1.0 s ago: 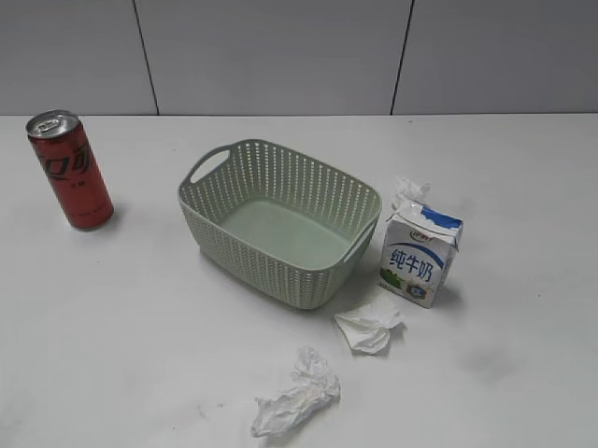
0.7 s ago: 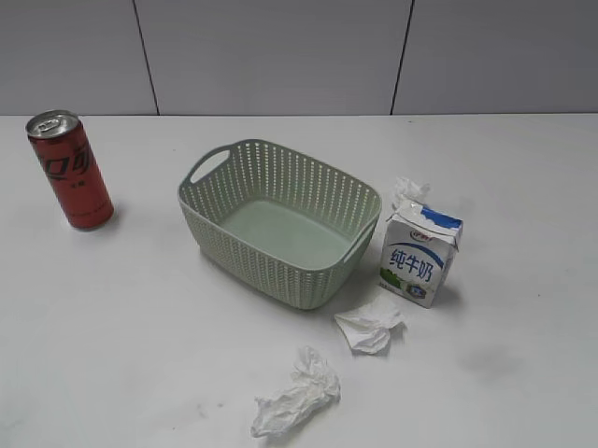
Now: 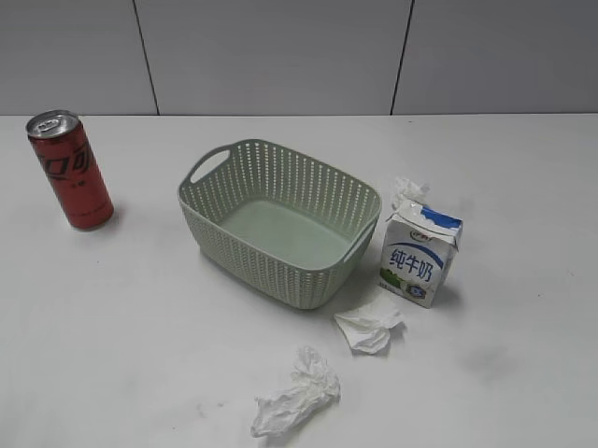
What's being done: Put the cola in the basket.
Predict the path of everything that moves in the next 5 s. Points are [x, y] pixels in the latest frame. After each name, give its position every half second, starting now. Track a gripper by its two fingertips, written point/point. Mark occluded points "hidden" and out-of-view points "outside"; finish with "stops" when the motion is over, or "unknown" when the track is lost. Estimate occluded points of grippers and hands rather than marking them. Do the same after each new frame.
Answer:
red cola can: [71, 171] [71, 171] [71, 171] [71, 171] [71, 171] [59, 135] [125, 134] [212, 144] [278, 160] [281, 191] [281, 191]
robot's left gripper: outside outside outside/[34, 112] [19, 135]/[72, 148] [40, 152]/[88, 165] [28, 137]/[72, 148] [54, 8]/[101, 27] [218, 36]/[262, 57] [264, 125]/[301, 147] [272, 166]/[305, 188] [260, 140]/[303, 166]

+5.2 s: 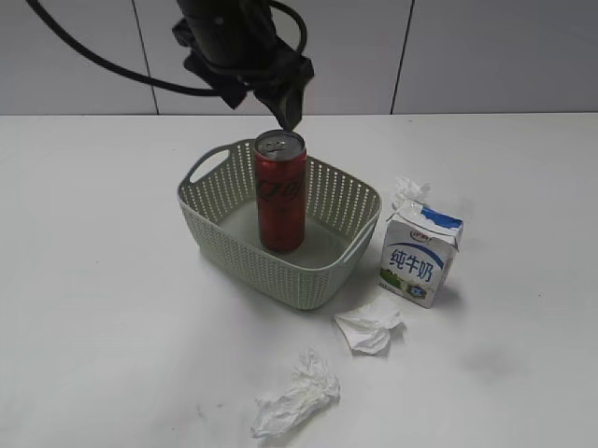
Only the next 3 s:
robot's left gripper: [236, 104]/[282, 128] [64, 44]/[116, 59] outside outside outside outside outside

